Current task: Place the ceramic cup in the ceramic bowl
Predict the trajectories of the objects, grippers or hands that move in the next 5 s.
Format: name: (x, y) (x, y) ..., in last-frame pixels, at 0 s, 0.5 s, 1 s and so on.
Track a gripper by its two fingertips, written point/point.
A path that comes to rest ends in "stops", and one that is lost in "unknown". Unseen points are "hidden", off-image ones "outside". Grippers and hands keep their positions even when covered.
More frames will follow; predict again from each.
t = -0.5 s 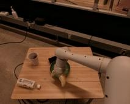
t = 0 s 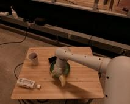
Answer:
robot's right gripper: (63, 87)/(53, 78) (63, 87)/(53, 78) (63, 87)/(53, 78) (63, 87)/(53, 78) (65, 85)/(56, 76) (77, 82)/(69, 72) (80, 73)/(70, 65) (73, 63)/(60, 58) (69, 60)/(57, 57) (68, 58)/(55, 56) (57, 52)/(44, 53)

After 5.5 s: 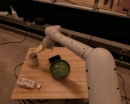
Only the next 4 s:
white ceramic cup: (34, 59) (34, 59) (34, 59) (34, 59) (33, 58) (32, 57) (39, 55) (51, 62) (56, 65)
robot's right gripper: (51, 52)/(39, 54) (48, 52)/(37, 54) (46, 53)/(35, 56) (44, 54)/(33, 56) (40, 56)/(33, 58) (37, 58)/(36, 58) (45, 55)/(44, 55) (59, 63)/(58, 63) (66, 72)/(60, 69)

